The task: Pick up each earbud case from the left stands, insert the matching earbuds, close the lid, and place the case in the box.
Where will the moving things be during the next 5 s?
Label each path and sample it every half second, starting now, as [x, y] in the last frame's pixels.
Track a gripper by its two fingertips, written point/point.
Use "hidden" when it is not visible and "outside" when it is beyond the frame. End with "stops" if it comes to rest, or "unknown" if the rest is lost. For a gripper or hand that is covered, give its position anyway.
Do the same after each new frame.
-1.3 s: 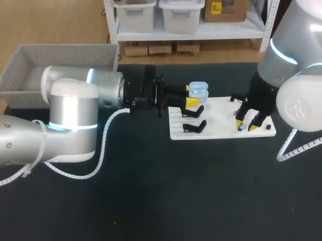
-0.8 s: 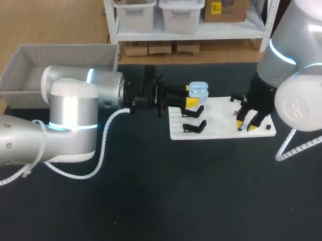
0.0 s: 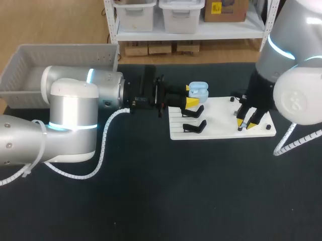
light blue earbud: [243, 126] [249, 111] [238, 94] [227, 87] [220, 86] [215, 85] [205, 87] [200, 88] [199, 88] stops
robot's right gripper: [241, 126]/[247, 127] [245, 111]/[252, 113] [239, 92]/[246, 92] [218, 88]/[225, 87] [217, 87]/[224, 86] [213, 86]/[219, 85] [201, 88]/[207, 87] [196, 89]/[202, 87] stops

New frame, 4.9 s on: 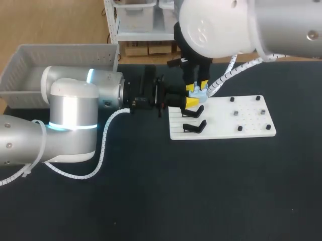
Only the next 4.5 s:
light blue earbud case: [198, 92] [198, 92] [198, 92] [198, 92] [198, 92] [198, 92] [198, 94] [198, 94] [180, 81] [140, 65]
robot's left gripper: [198, 94]/[198, 100] [198, 94]/[198, 100] [198, 94]/[198, 100] [198, 94]/[198, 100] [198, 94]/[198, 100] [198, 94]/[198, 100] [198, 94]/[198, 100] [198, 94]/[198, 100] [182, 81]/[183, 87] [142, 64]/[144, 70]
robot's right gripper: [194, 90]/[200, 89] [193, 90]/[198, 89] [187, 91]/[200, 87] [191, 73]/[224, 66] [203, 66]/[237, 65] [199, 79]/[232, 77] [197, 85]/[229, 81] [198, 65]/[233, 59] [214, 73]/[250, 67] [218, 74]/[253, 69]

